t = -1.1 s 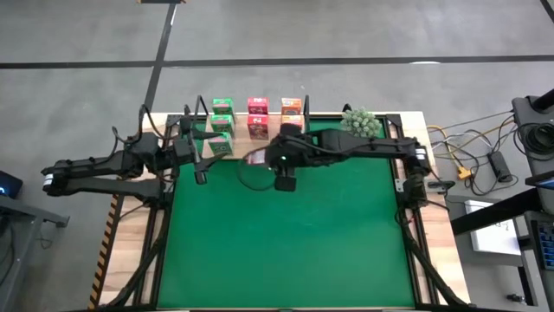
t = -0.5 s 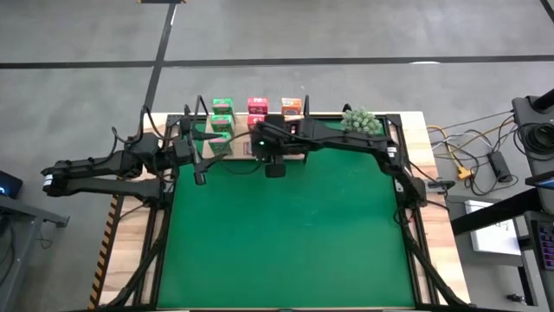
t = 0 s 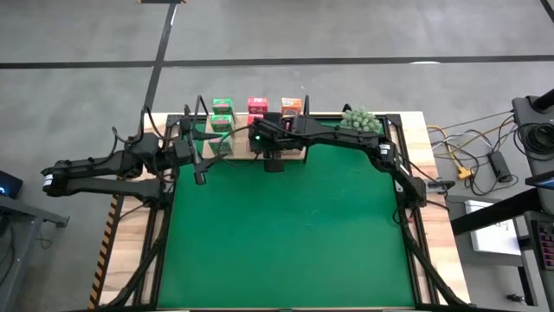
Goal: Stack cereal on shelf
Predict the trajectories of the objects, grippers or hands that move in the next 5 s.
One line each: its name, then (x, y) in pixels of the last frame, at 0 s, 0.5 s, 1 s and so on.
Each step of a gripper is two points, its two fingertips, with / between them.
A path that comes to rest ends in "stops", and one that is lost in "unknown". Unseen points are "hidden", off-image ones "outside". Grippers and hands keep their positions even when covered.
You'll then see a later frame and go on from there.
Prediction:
robot's right gripper: (264, 148)/(265, 139) (264, 148)/(264, 140) (261, 147)/(262, 137) (259, 148)/(260, 136) (257, 144)/(258, 131) (254, 149)/(254, 143) (259, 146)/(259, 146) (260, 144)/(260, 144) (262, 144)/(262, 144) (257, 144)/(257, 144) (256, 134)/(256, 134)

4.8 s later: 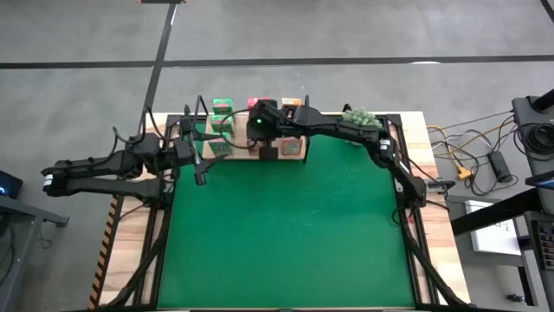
robot's left gripper: (223, 136)/(227, 153) (217, 139)/(220, 155) (205, 144)/(208, 159) (197, 148)/(200, 163) (205, 153)/(207, 167) stops
robot's right gripper: (256, 132)/(256, 132) (261, 144)/(261, 144) (279, 157)/(279, 157) (310, 164)/(310, 164) (340, 165)/(340, 165) (353, 163)/(353, 163) (352, 167)/(352, 167) (348, 172)/(348, 172) stops

